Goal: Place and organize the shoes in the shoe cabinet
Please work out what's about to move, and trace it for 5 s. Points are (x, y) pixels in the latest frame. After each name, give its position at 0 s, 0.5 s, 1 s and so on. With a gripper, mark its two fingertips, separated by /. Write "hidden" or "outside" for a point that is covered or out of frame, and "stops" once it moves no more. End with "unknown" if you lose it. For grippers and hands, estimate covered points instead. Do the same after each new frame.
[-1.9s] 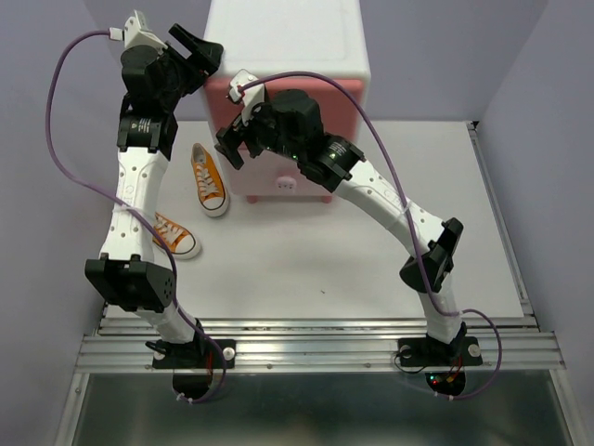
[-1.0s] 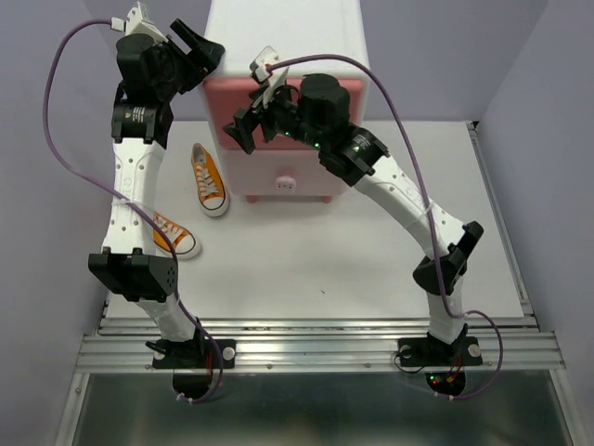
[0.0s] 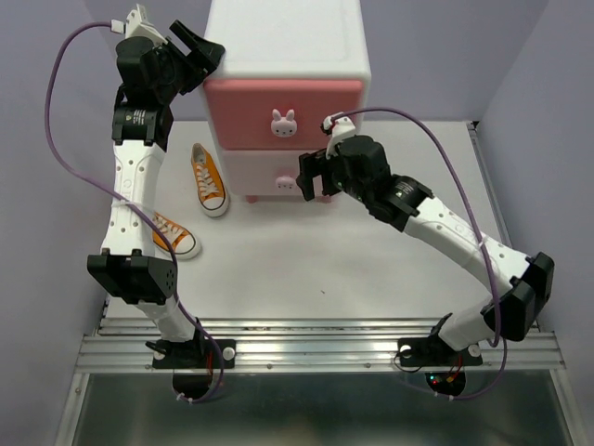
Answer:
light pink drawer: (286, 171) (286, 171) (286, 171) (286, 171) (286, 171) (286, 171) (286, 171) (287, 179) (286, 200) (285, 214) (285, 216)
robot's right gripper: (296, 179)/(327, 165) (279, 162)/(310, 149) (276, 164)/(307, 151) (278, 159)/(311, 145) (275, 183)/(307, 171) (276, 185)/(308, 181) (278, 175)/(297, 175) (277, 192)/(297, 192) (272, 249)/(293, 247) (270, 283)/(292, 281) (257, 297)/(293, 291)

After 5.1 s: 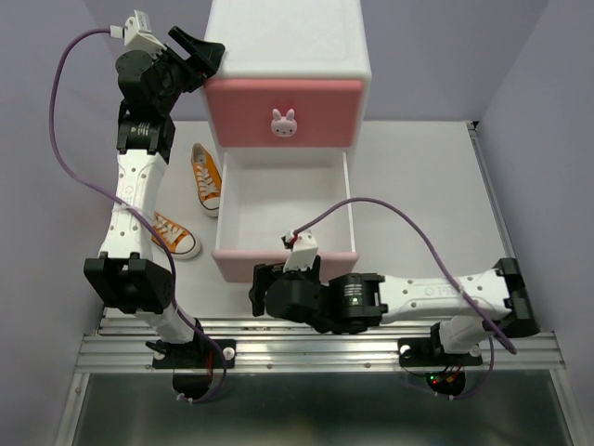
orange sneaker: (163, 230) (163, 230) (163, 230) (163, 230) (163, 230) (163, 230) (163, 230) (164, 230) (168, 232) (162, 206) (175, 190)
robot's left gripper: (204, 66)/(224, 52) (204, 67)/(225, 51) (199, 62)/(220, 42) (170, 35)/(184, 10) (115, 145)/(134, 114) (130, 210)/(148, 183) (134, 229)/(152, 205) (145, 227)/(160, 206) (157, 218)/(157, 218) (153, 194)/(153, 194) (145, 138)/(145, 138)
robot's right gripper: (250, 293)/(286, 285) (280, 197)/(314, 203) (347, 160)/(378, 175) (354, 168)/(386, 183) (370, 171)/(403, 186) (374, 185)/(408, 198) (364, 185)/(398, 194) (365, 184)/(399, 194) (364, 185)/(398, 195) (366, 182)/(400, 193) (376, 178)/(409, 191)

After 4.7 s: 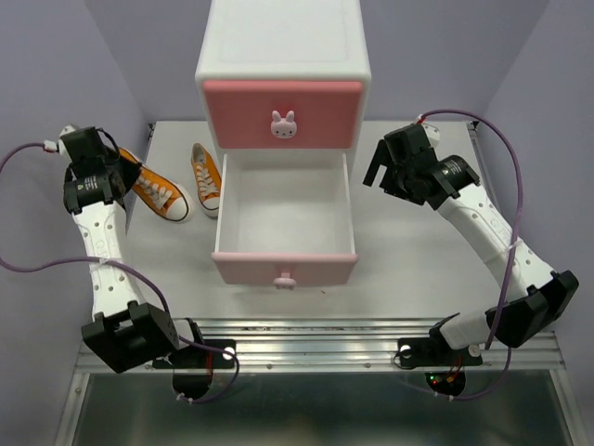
orange sneaker: (157, 188) (186, 191) (215, 195) (240, 199) (257, 203) (256, 206) (255, 209) (257, 213) (257, 217) (257, 221) (257, 224)
robot's left gripper: (138, 170)/(138, 170) (177, 136)/(177, 136) (208, 160)/(208, 160) (233, 182)/(233, 182) (251, 186)/(251, 186) (254, 189)/(254, 189) (256, 194)/(256, 194) (259, 197)/(259, 197) (259, 205)/(259, 205) stops
robot's right gripper: (370, 180)/(404, 191) (378, 178)/(412, 191) (378, 178)/(412, 191) (380, 178)/(415, 188) (381, 179)/(415, 189) (382, 186)/(416, 196) (383, 191)/(418, 201) stops

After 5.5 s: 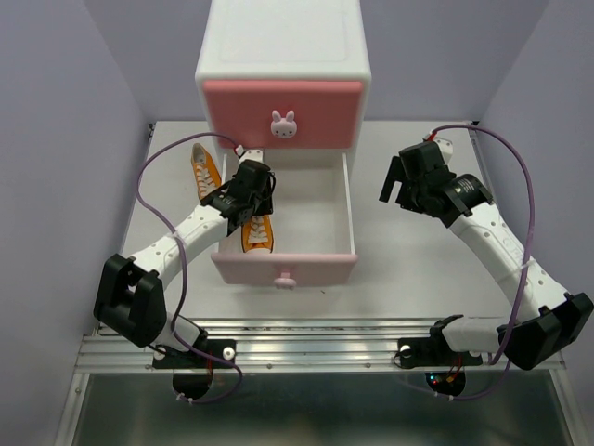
orange sneaker: (210, 181) (210, 181) (210, 181) (210, 181) (210, 181) (210, 181) (210, 181) (193, 164) (174, 147) (189, 164) (221, 190)
robot's left gripper: (252, 203)/(267, 202) (246, 198)/(277, 198) (247, 172)/(280, 171) (203, 155)/(240, 146) (166, 164)/(193, 146) (187, 178)/(210, 163) (197, 174)/(206, 168) (194, 171)/(194, 171) (153, 119)/(153, 119) (161, 158)/(161, 158) (206, 179)/(206, 179)

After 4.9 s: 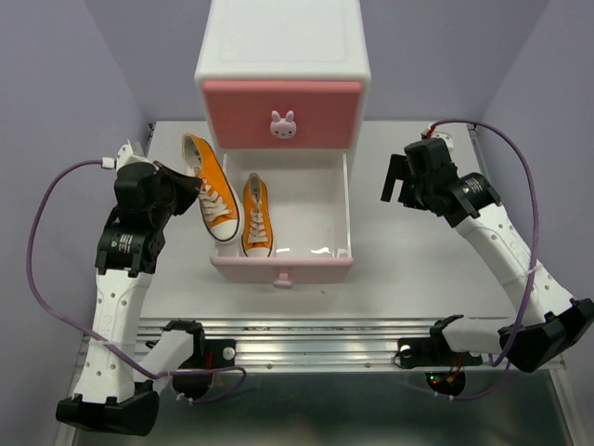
orange sneaker: (213, 189) (242, 192) (261, 203) (275, 207) (288, 214) stops
robot's left gripper: (197, 179)/(197, 179) (226, 182)/(226, 182) (247, 195)/(247, 195) (263, 198)/(263, 198) (279, 207)/(279, 207) stops

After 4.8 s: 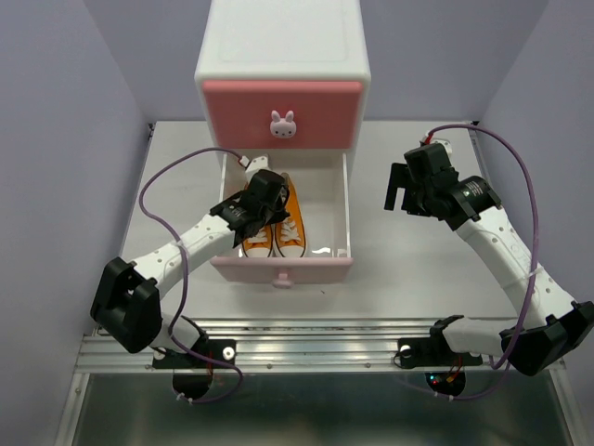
robot's left gripper: (282, 208)/(282, 208) (284, 209)/(284, 209) (282, 208)/(288, 208) (275, 196)/(297, 194) (262, 193)/(289, 192) (265, 208)/(297, 207) (272, 227)/(297, 226) (282, 227)/(294, 227) (286, 228)/(286, 228) stops

